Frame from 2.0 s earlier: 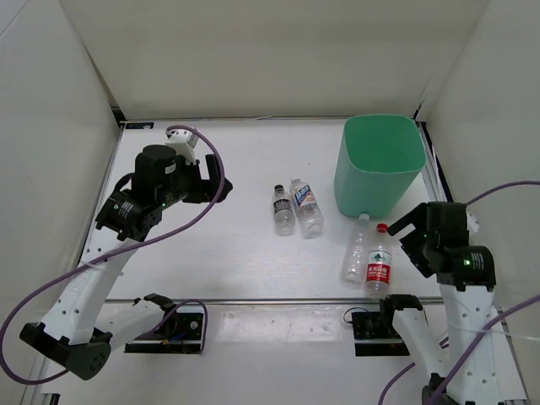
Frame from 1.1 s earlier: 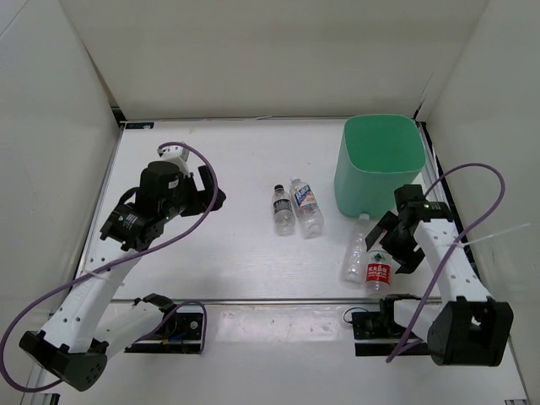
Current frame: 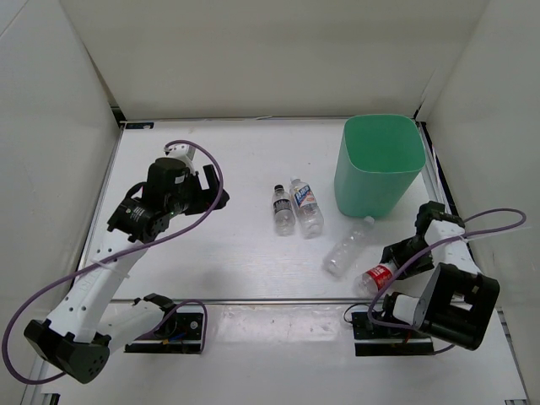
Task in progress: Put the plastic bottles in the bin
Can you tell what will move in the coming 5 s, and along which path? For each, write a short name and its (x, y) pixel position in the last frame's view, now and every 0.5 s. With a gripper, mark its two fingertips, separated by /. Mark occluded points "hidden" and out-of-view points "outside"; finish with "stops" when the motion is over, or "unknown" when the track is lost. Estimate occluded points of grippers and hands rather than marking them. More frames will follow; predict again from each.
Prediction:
red-label bottle: (387, 270) (400, 255) (450, 152) (387, 138) (377, 172) stops
clear unlabelled bottle: (348, 248) (344, 245) (347, 251) (350, 254) (347, 251) (343, 248) (352, 251) (385, 177) (375, 154) stops
robot's left gripper: (199, 200)/(227, 196) (205, 199)/(232, 195) (205, 200)/(233, 196) (204, 199)/(232, 196) (201, 197)/(229, 194) (203, 200)/(230, 195) (199, 206)/(226, 201) (203, 216)/(229, 210) (231, 201)/(255, 194) (263, 209)/(286, 203) (271, 213)/(290, 209)
robot's right gripper: (383, 265)/(391, 280) (399, 248)/(405, 262) (444, 137)/(451, 151) (388, 108)/(417, 127) (366, 187)/(391, 207) (343, 231)/(365, 252) (345, 251)/(353, 261) (384, 157)/(394, 169) (381, 115)/(411, 133) (382, 152)/(411, 172) (380, 157)/(411, 175)

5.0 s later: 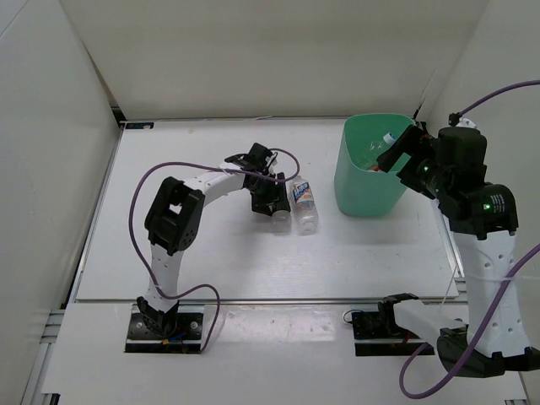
small black-label bottle: (281, 209) (286, 175) (334, 110) (395, 140) hidden hidden hidden hidden hidden hidden hidden
blue-and-orange-label bottle: (304, 205) (304, 205) (304, 205) (304, 205) (304, 205) (306, 208) (309, 217) (300, 224) (327, 106) (374, 120) (400, 150)
robot's left gripper: (271, 214)/(289, 210) (268, 212)/(283, 209) (328, 73)/(344, 73) (362, 127)/(384, 132) (290, 138)/(311, 136) (290, 194)/(311, 190) (300, 211)/(318, 207) (290, 219)/(305, 217) (318, 86)/(334, 88) (361, 124)/(378, 129) (332, 112)/(357, 118)
robot's right gripper: (381, 157)/(411, 175) (378, 163)/(409, 180) (392, 167)/(420, 190) (405, 159)/(436, 182) (397, 166)/(428, 188) (392, 173)/(423, 192) (389, 179)/(420, 198) (383, 184)/(413, 204) (392, 191)/(420, 215) (419, 188)/(448, 214) (402, 195)/(434, 218)

